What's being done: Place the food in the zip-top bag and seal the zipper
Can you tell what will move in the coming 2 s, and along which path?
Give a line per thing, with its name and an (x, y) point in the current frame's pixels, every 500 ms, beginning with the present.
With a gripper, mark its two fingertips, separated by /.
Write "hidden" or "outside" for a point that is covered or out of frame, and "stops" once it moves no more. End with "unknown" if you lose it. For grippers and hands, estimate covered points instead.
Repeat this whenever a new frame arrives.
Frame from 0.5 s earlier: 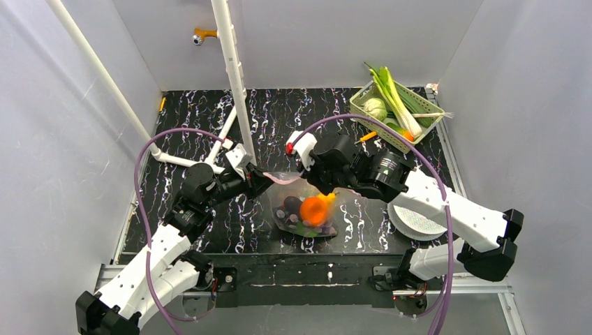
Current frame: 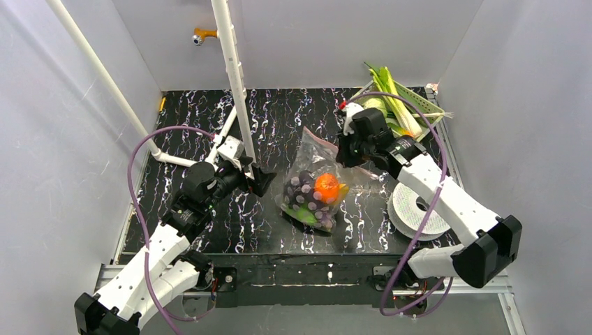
clear zip-top bag with food: (317, 183) (329, 192) (333, 193) (336, 195) (338, 195)
robot's left gripper: (252, 157)/(274, 172) (251, 157)/(273, 171) (252, 158)/(274, 172) (252, 158)/(274, 171) (219, 143)/(247, 151)
robot's right gripper: (337, 159)/(337, 159) (357, 191)/(357, 191) (362, 198)/(363, 200) (367, 179)/(383, 190) (392, 167)/(417, 171)

